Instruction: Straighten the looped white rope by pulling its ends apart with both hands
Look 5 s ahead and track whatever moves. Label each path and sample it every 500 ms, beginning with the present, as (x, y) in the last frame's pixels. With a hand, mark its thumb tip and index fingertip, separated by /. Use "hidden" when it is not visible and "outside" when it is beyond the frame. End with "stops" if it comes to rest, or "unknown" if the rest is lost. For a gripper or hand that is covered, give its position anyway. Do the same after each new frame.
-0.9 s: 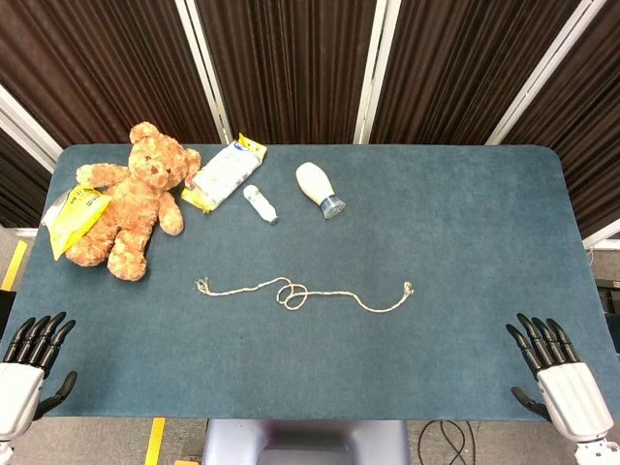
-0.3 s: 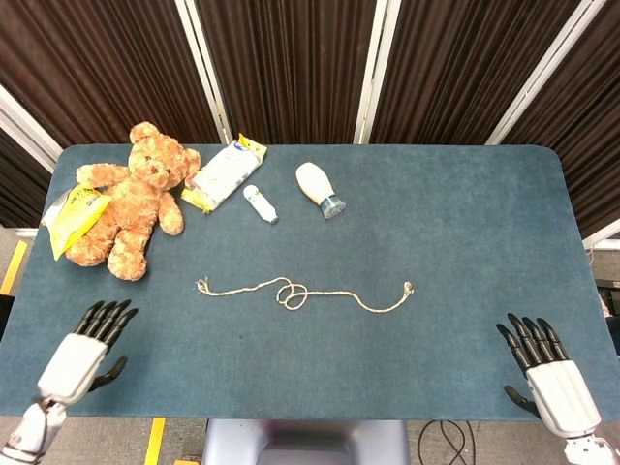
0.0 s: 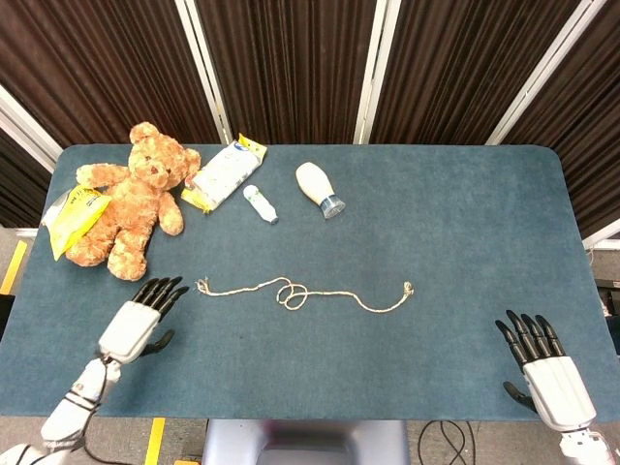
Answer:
left robot hand: (172, 331)/(188, 288) (201, 310)/(210, 285) (206, 298)/(212, 281) (204, 294)/(208, 286) (204, 294)/(207, 286) (204, 294)/(207, 287) (200, 297)/(203, 290) (192, 302)/(195, 295) (185, 303)/(188, 296) (183, 301)/(186, 294) (181, 300)/(185, 293)
right robot hand: (505, 384)/(497, 322) (505, 379)/(497, 317) (507, 376)/(499, 314) (505, 376)/(498, 314) (505, 377)/(497, 315) (505, 378)/(497, 316) (497, 375)/(487, 315) (450, 342)/(436, 298) (408, 303)/(396, 279) (405, 290)/(398, 275) (403, 293)/(397, 278)

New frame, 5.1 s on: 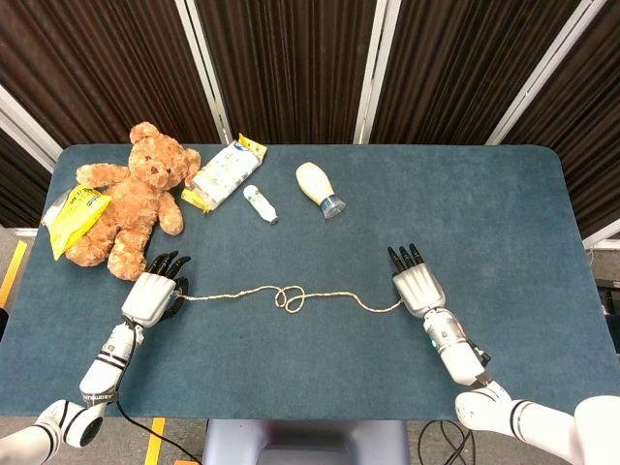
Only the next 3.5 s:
white rope: (294, 296) (294, 296) (300, 295) (316, 296) (328, 301) (322, 305) (309, 305) (309, 305)
left robot hand: (181, 299)/(185, 293) (179, 298)/(183, 292) (173, 296)/(177, 290) (146, 305)/(150, 299) (140, 312)/(143, 305) (147, 317)/(150, 310) (145, 318)/(151, 297) (138, 316)/(146, 276)
right robot hand: (402, 294)/(396, 279) (404, 294)/(398, 281) (427, 284)/(421, 271) (485, 285)/(481, 269) (514, 290)/(511, 274) (514, 298)/(509, 280) (512, 298)/(505, 273) (515, 294)/(506, 264)

